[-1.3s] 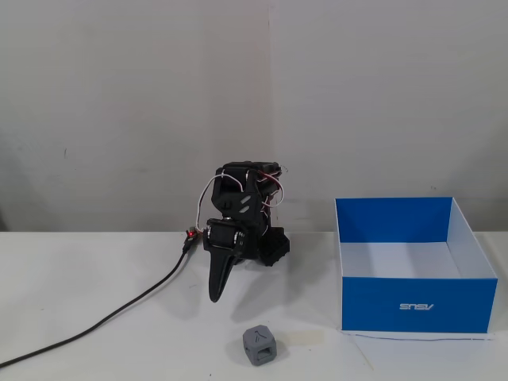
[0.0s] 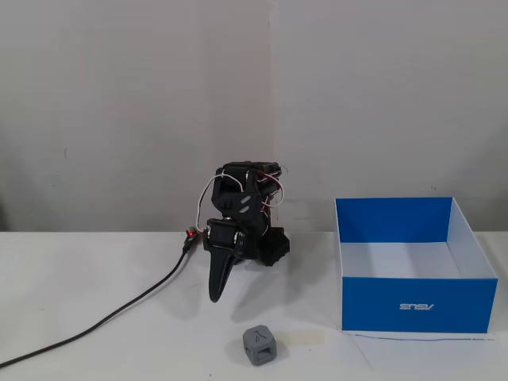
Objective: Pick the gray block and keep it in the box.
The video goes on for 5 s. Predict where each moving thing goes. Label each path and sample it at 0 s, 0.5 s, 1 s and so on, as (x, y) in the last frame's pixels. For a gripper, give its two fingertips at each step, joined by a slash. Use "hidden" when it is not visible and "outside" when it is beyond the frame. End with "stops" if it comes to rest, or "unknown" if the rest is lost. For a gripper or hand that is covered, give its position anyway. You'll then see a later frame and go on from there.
gripper: (219, 304)/(219, 304) (219, 304)/(219, 304) (223, 305)/(223, 305) (229, 300)/(229, 300) (238, 291)/(238, 291) (243, 293)/(243, 293) (244, 304)/(250, 313) (249, 319)/(260, 334) (252, 334)/(266, 353) (256, 342)/(269, 359) (258, 343)/(267, 353)

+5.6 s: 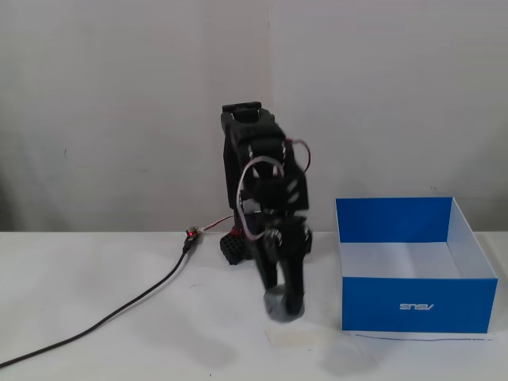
gray block: (283, 304) (353, 252) (400, 223) (402, 223) (420, 290) stops
gripper: (279, 310)/(290, 316) (351, 260)/(364, 261) (398, 225)/(413, 224) (395, 229)/(412, 230) (388, 233)/(410, 234) (344, 249)/(344, 249) (250, 273)/(250, 273) (209, 300)/(209, 300) (217, 299)/(217, 299) (225, 304)/(225, 304) (228, 307)/(228, 307)

